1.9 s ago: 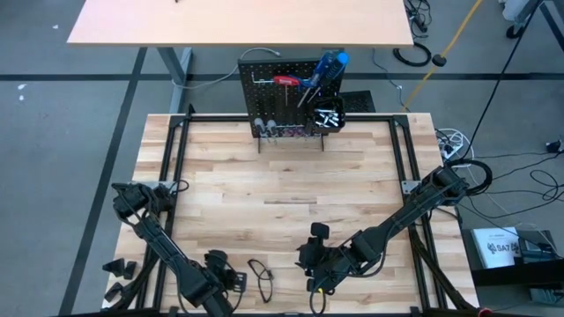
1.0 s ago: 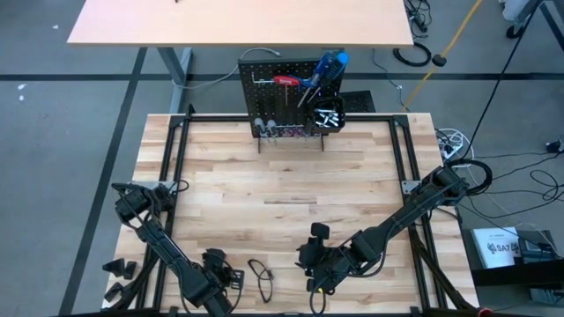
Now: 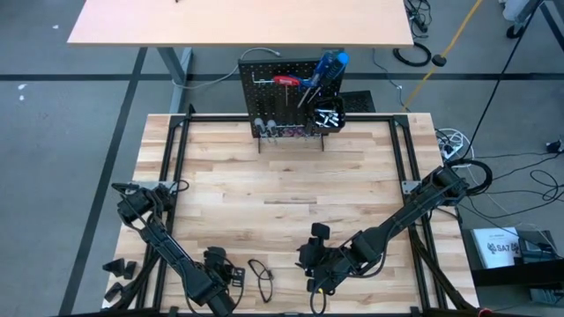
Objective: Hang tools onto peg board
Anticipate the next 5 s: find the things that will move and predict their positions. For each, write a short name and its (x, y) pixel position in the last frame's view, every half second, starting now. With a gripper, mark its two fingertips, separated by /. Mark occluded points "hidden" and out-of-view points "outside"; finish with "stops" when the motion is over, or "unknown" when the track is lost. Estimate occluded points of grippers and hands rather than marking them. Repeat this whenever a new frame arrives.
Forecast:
red T-handle hex key: hidden hidden hidden (226, 263) (226, 263) (226, 263) (226, 263) (228, 265) (232, 251) (236, 218) (235, 210)
robot's left gripper: (219, 268)/(226, 270) (218, 269)/(224, 271) (221, 268)/(222, 269) (220, 267)/(222, 269) (217, 264)/(222, 268) (215, 268)/(220, 272) (219, 271)/(224, 275) (219, 273)/(222, 276) (225, 262)/(225, 262) (232, 223)/(232, 223) (233, 213)/(233, 213)
robot's right gripper: (296, 263)/(298, 251) (297, 263)/(298, 251) (297, 263)/(298, 251) (297, 263)/(298, 251) (295, 264)/(296, 252) (295, 264)/(296, 252) (295, 264)/(296, 252) (295, 264)/(296, 252) (297, 264)/(298, 252) (291, 255)/(292, 243) (271, 233)/(270, 221)

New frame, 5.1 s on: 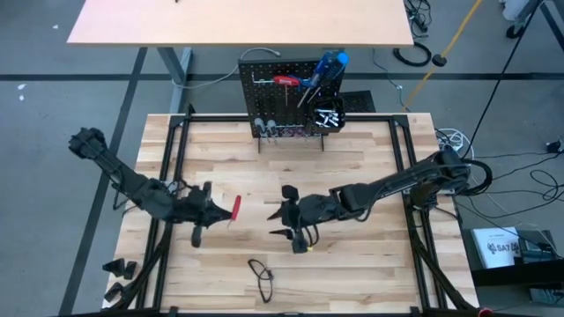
red T-handle hex key: (234, 210) (230, 193) (234, 185) (241, 184) (245, 180) (249, 175) (251, 169) (262, 149) (270, 117) (279, 103) (277, 93)
robot's left gripper: (235, 216)/(235, 216) (234, 200)/(234, 200) (234, 190)/(234, 190) (246, 189)/(246, 189) (250, 185)/(250, 185) (254, 182)/(254, 182) (255, 178)/(256, 183) (240, 173)/(241, 182) stops
robot's right gripper: (270, 231)/(268, 219) (263, 211)/(262, 198) (267, 192)/(267, 182) (249, 194)/(250, 183) (249, 194)/(250, 183) (251, 186)/(251, 185) (251, 183)/(251, 183) (260, 160)/(260, 160) (269, 129)/(269, 129) (279, 115)/(279, 115) (274, 104)/(274, 104)

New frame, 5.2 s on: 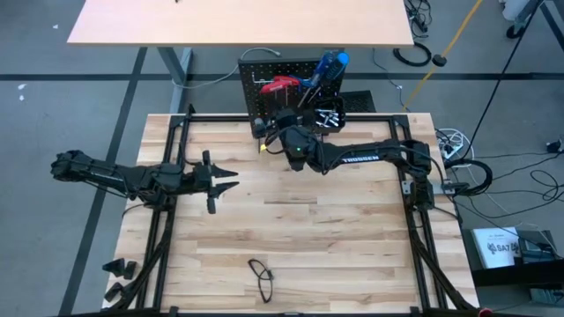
robot's left gripper: (238, 173)/(239, 182) (238, 173)/(239, 182) (238, 173)/(239, 182) (238, 174)/(240, 182) (239, 176)/(240, 184) (239, 176)/(240, 185) (239, 177)/(240, 186) (237, 177)/(238, 186) (234, 217)/(232, 225) (239, 251)/(236, 260) (246, 260)/(246, 268)
robot's right gripper: (276, 101)/(276, 101) (276, 98)/(276, 98) (275, 98)/(275, 98) (273, 96)/(273, 96) (274, 97)/(275, 96) (274, 101)/(284, 99) (271, 112)/(287, 107) (263, 132)/(278, 124) (256, 195)/(270, 183) (247, 257)/(254, 238) (276, 260)/(287, 244)

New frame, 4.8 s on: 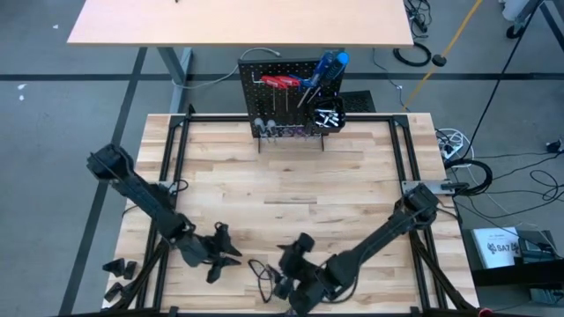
safety glasses: (262, 279) (262, 279) (262, 279) (262, 278) (261, 274) (256, 257) (251, 231) (246, 179) (250, 147) (259, 121) (260, 118)
robot's left gripper: (241, 256)/(240, 264) (252, 258)/(252, 266) (255, 258)/(255, 266) (256, 255)/(256, 263) (256, 258)/(256, 260) (259, 258)/(259, 259) (246, 211)/(246, 212) (237, 162)/(237, 163) (243, 126)/(244, 127) (255, 105)/(254, 105) (256, 102)/(256, 103)
robot's right gripper: (266, 263)/(276, 246) (281, 265)/(292, 249) (281, 263)/(292, 247) (280, 262)/(292, 246) (280, 263)/(292, 247) (280, 263)/(292, 247) (282, 248)/(295, 234) (290, 203)/(305, 190) (311, 178)/(326, 167) (321, 168)/(337, 159) (314, 166)/(328, 155)

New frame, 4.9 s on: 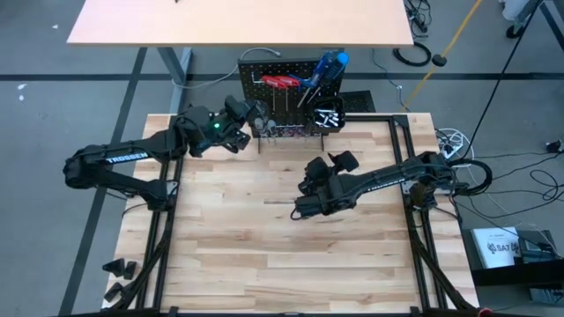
safety glasses: (260, 116) (259, 123) (250, 133) (241, 141) (242, 143) (243, 143) (245, 142) (247, 141) (249, 142) stops
robot's left gripper: (255, 101)/(255, 102) (256, 110)/(256, 111) (236, 114)/(236, 115) (234, 120)/(234, 122) (235, 125)/(235, 126) (236, 123)/(236, 124) (239, 123)/(239, 124) (239, 123)/(239, 124) (240, 121)/(240, 123) (241, 123)/(241, 125) (241, 126)/(241, 128)
robot's right gripper: (315, 163)/(330, 153) (310, 174)/(322, 161) (283, 191)/(290, 174) (261, 182)/(263, 163) (254, 155)/(263, 136) (250, 161)/(259, 144) (250, 167)/(258, 150) (254, 162)/(263, 145) (250, 156)/(260, 139) (250, 154)/(258, 140) (252, 153)/(257, 143)

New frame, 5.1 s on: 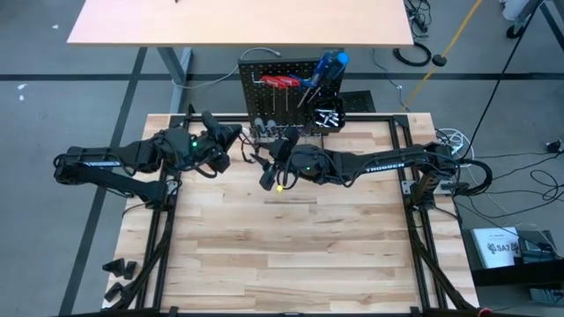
safety glasses: (250, 145) (250, 144) (249, 142) (246, 133) (245, 144) (245, 153) (246, 146) stops
robot's left gripper: (242, 126)/(242, 128) (242, 126)/(242, 128) (238, 119)/(238, 126) (216, 113)/(220, 124) (201, 122)/(207, 134) (229, 130)/(234, 142) (227, 122)/(234, 133) (207, 120)/(214, 130) (214, 114)/(217, 118) (229, 123)/(229, 123) (241, 129)/(241, 129)
robot's right gripper: (252, 152)/(257, 143) (253, 150)/(257, 144) (255, 148)/(258, 143) (258, 138)/(262, 134) (255, 143)/(258, 139) (256, 155)/(258, 151) (254, 150)/(257, 146) (256, 145)/(259, 141) stops

